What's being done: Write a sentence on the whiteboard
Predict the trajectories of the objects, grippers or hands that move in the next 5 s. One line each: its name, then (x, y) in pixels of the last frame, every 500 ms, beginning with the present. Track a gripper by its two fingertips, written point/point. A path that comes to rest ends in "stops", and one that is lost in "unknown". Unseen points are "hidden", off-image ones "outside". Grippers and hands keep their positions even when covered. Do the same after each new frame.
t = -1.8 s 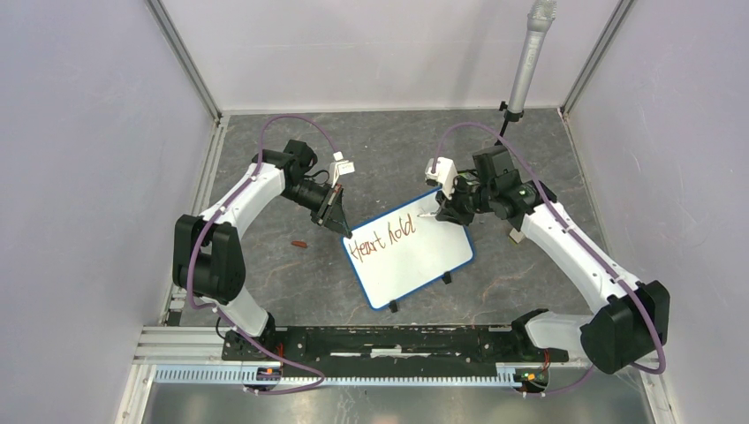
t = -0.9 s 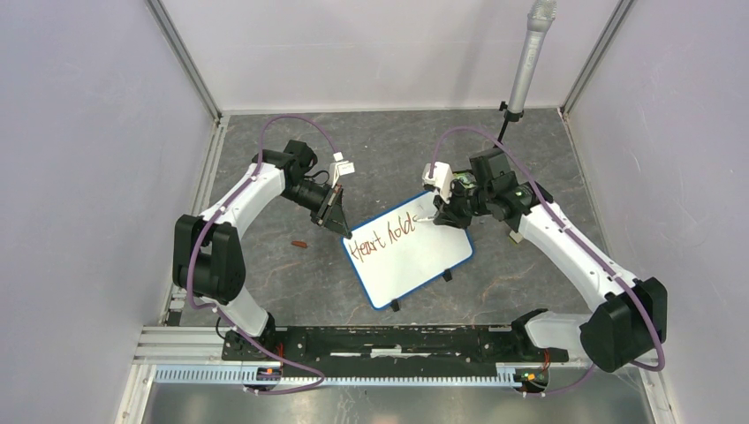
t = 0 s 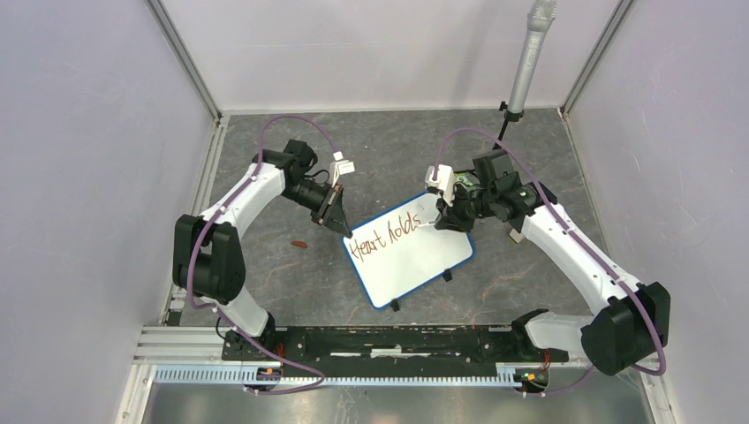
white marker pen: (437, 224) (434, 228) (434, 235) (425, 254) (415, 258) (405, 259) (393, 264) (387, 261) (389, 258) (393, 274) (390, 271)
robot's right gripper: (435, 224)/(436, 222) (433, 228)/(433, 227) (437, 229)/(437, 227) (427, 254)/(427, 253) (417, 259)/(417, 257) (406, 258)/(406, 256) (393, 269)/(393, 268) (388, 262)/(388, 261) (389, 259)/(389, 258) (391, 276)/(391, 275) (391, 273)/(391, 271)

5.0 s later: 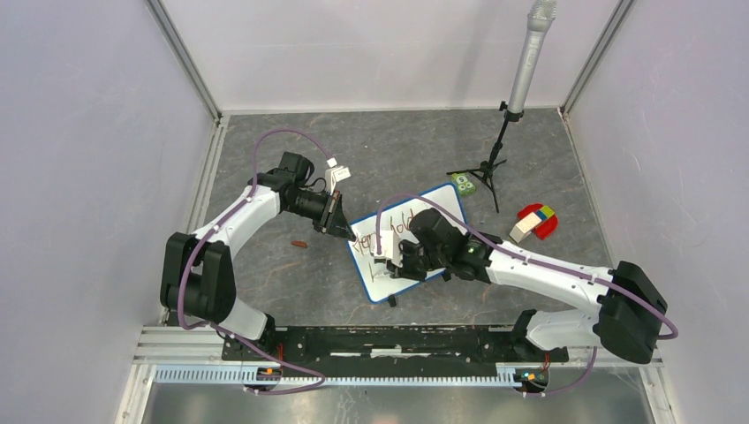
white marker pen: (390, 271) (391, 265) (394, 272) (396, 269) (395, 263) (394, 264) (396, 270) (398, 265) stops
robot's right gripper: (391, 272)/(391, 271) (392, 265)/(392, 264) (394, 272)/(394, 271) (396, 271)/(396, 269) (398, 263)/(398, 261) (395, 264)/(395, 262) (398, 270)/(398, 269) (400, 266)/(400, 264) (398, 257)/(398, 256) (399, 265)/(399, 263) (403, 264)/(403, 262)

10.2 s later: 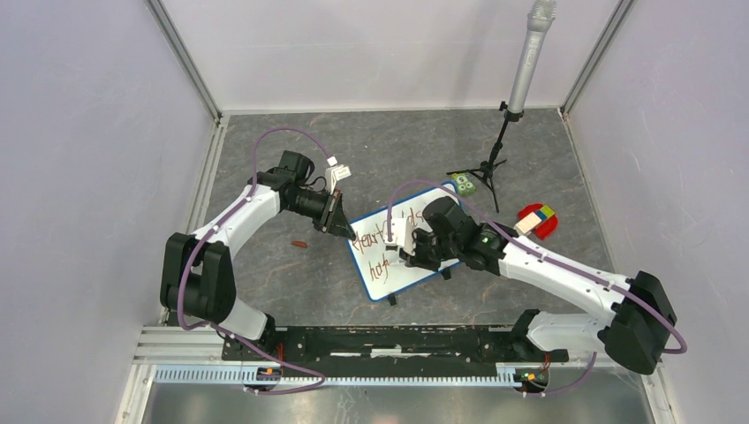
white marker pen: (406, 260) (406, 259) (410, 250) (410, 257) (412, 267) (413, 259) (414, 253) (415, 256) (414, 258) (416, 255) (422, 249)
robot's right gripper: (406, 261)/(406, 260) (407, 260)/(408, 258) (410, 248)/(410, 247) (413, 256)/(413, 254) (411, 271)/(411, 270) (413, 256)/(413, 255) (414, 252)/(414, 250) (416, 257)/(416, 256) (414, 259)/(414, 258) (418, 252)/(419, 251) (421, 249)/(421, 248)

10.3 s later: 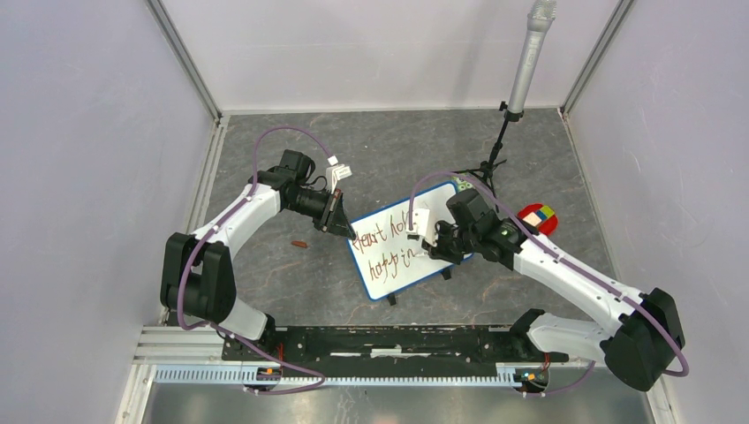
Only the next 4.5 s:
robot's right gripper: (431, 253)/(431, 251) (431, 250)/(431, 248) (436, 246)/(436, 245) (432, 242)/(433, 241) (435, 254)/(436, 252) (439, 244)/(439, 242) (441, 239)/(442, 238) (439, 242)/(439, 241) (445, 244)/(445, 243) (441, 252)/(441, 251)

